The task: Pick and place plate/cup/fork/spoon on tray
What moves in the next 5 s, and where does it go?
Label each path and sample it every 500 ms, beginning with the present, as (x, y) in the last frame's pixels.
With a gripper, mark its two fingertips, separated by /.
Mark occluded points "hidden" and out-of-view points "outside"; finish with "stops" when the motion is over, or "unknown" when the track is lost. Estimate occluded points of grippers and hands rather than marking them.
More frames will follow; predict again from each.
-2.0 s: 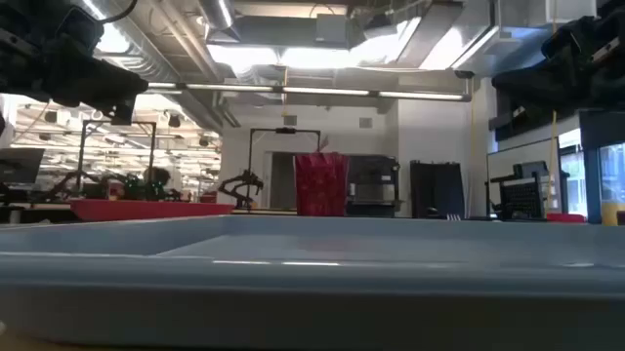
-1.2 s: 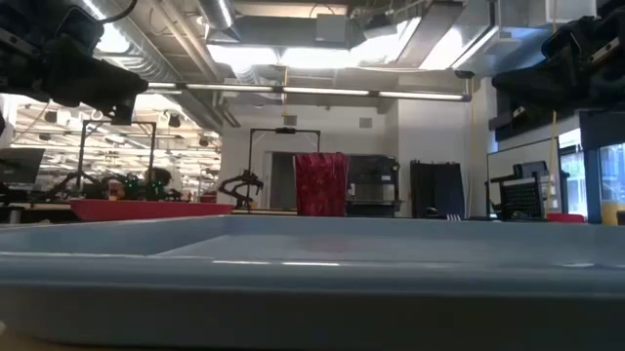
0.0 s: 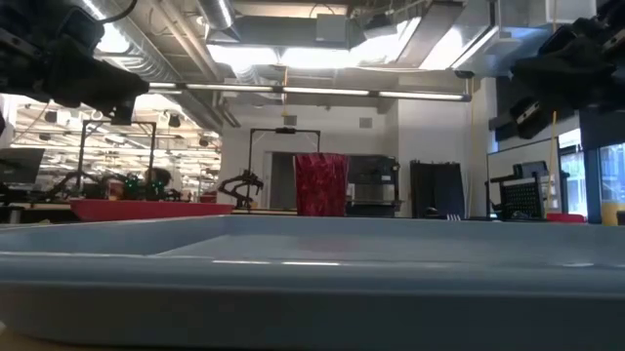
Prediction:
robot's left gripper: (146, 87)/(140, 83) (166, 50)/(164, 45) (170, 56)/(168, 52) (171, 61)/(170, 57) (171, 64)/(170, 60) (171, 73)/(171, 69) stops
robot's right gripper: (515, 67)/(511, 71) (511, 19)/(508, 23) outside (485, 126)/(488, 126) (502, 187)/(505, 187) (506, 208)/(508, 208) (495, 203)/(498, 203) (495, 202)/(498, 202) (495, 201)/(498, 201) (485, 200)/(488, 200) (483, 200)/(486, 200)

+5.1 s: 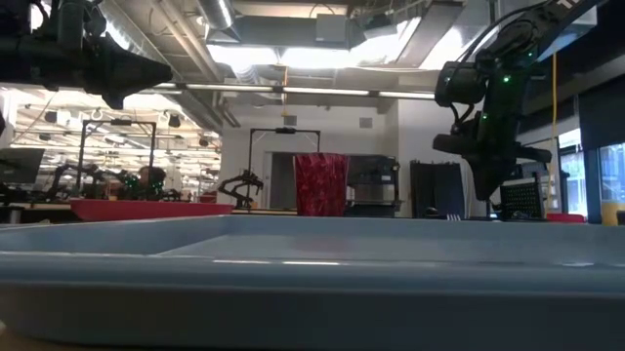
metal spoon with orange handle: hidden hidden hidden hidden hidden hidden hidden hidden hidden (494, 202) (503, 183)
robot's right gripper: (480, 199)/(483, 200) (471, 203)/(490, 205) (481, 215)/(511, 218) (486, 217)/(516, 221) (494, 228)/(527, 229) (499, 240)/(531, 239) (501, 238)/(517, 238) (506, 237)/(512, 237) (509, 237)/(510, 237) (485, 192)/(485, 192) (492, 184)/(492, 184)

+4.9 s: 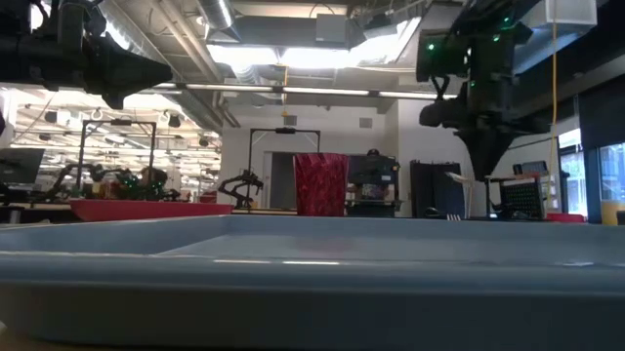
metal spoon with orange handle: (490, 178) (555, 204) (600, 242) (607, 241) stops
robot's right gripper: (483, 180)/(483, 180) (539, 207)/(540, 207) outside outside outside outside outside outside outside outside (535, 170)/(546, 175)

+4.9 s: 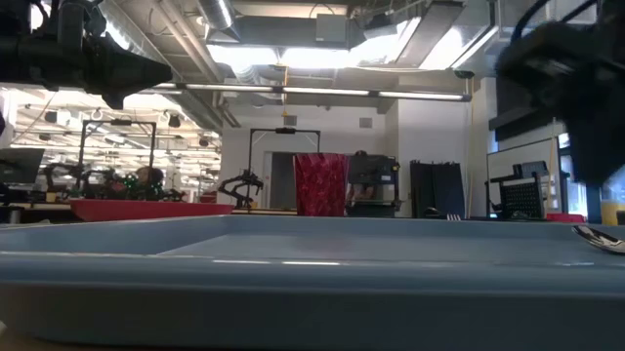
metal fork with orange handle: (467, 221) (467, 221) (467, 221) (467, 221) (467, 221) (468, 222) (466, 223) (462, 215) (461, 187) (499, 179) (548, 187)
robot's right gripper: (576, 183)/(591, 189) (471, 163)/(479, 166) (451, 184)/(458, 185) (453, 192)/(459, 192) (457, 209)/(464, 209) (470, 229)/(477, 228) (471, 235)/(478, 234) (469, 224)/(469, 224) (442, 180)/(443, 180) (456, 179)/(456, 180) (527, 179)/(527, 179)

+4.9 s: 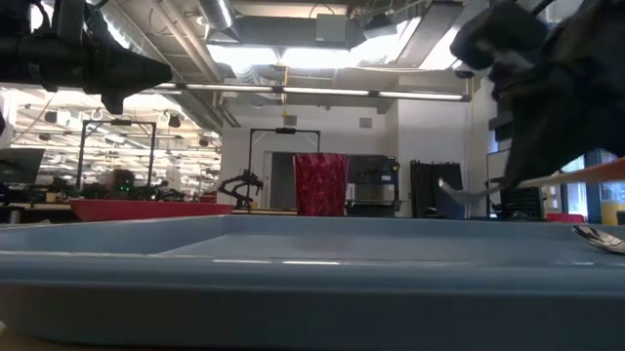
metal fork with orange handle: (542, 181) (574, 209) (595, 234) (591, 240) (587, 242) stops
robot's left gripper: (171, 75)/(170, 71) (171, 75)/(170, 71) (171, 75)/(170, 71) (171, 75)/(170, 71) (171, 75)/(170, 71) (171, 75)/(170, 71) (171, 75)/(170, 71) (171, 75)/(171, 71) (165, 47)/(166, 42) (181, 44)/(182, 43) (177, 113)/(179, 115)
robot's right gripper: (506, 191)/(506, 191) (604, 204)/(604, 204) outside outside outside (607, 216)/outside (418, 68)/(428, 68) (473, 146)/(482, 139) (530, 183)/(539, 176) (483, 197)/(492, 192) (483, 197)/(491, 192)

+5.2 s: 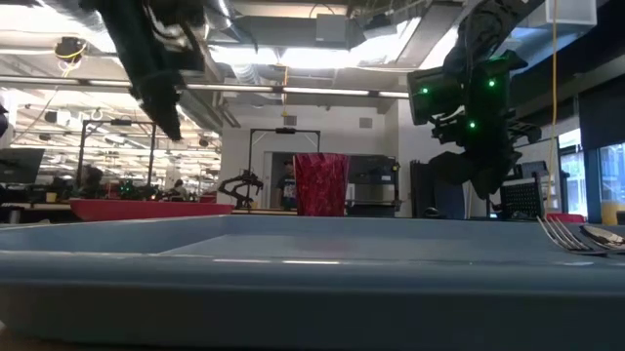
robot's left gripper: (178, 140)/(179, 140) (193, 183)/(193, 183) (196, 193)/(196, 193) (202, 192)/(202, 192) (190, 195)/(190, 194) (180, 201)/(180, 201) (195, 199)/(196, 198) (187, 200)/(187, 199) (183, 197)/(182, 199) (152, 218)/(150, 221) (141, 225)/(138, 229)

